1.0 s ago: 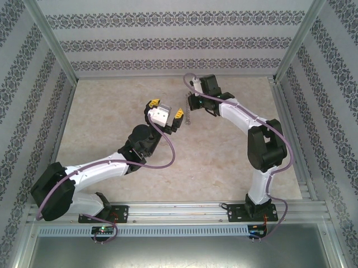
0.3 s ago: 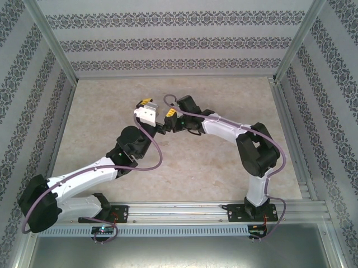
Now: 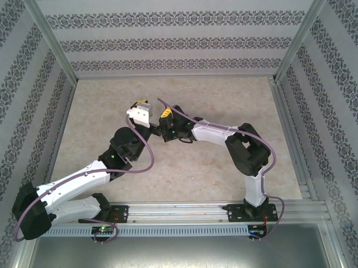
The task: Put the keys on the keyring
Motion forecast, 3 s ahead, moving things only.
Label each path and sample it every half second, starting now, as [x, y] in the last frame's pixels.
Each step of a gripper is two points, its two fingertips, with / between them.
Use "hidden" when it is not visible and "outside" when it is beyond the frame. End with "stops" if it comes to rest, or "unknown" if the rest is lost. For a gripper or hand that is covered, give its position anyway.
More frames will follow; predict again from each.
robot's left gripper: [148, 102]/[168, 108] [143, 103]/[164, 109] [140, 103]/[163, 109] [116, 106]/[141, 107] [100, 127]/[121, 125] [105, 129]/[125, 129] [103, 123]/[123, 123]
robot's right gripper: [164, 134]/[165, 134] [149, 150]/[158, 148] [165, 141]/[177, 139] [202, 119]/[218, 121] [241, 115]/[260, 121] [237, 125]/[256, 127] [232, 121]/[251, 122]

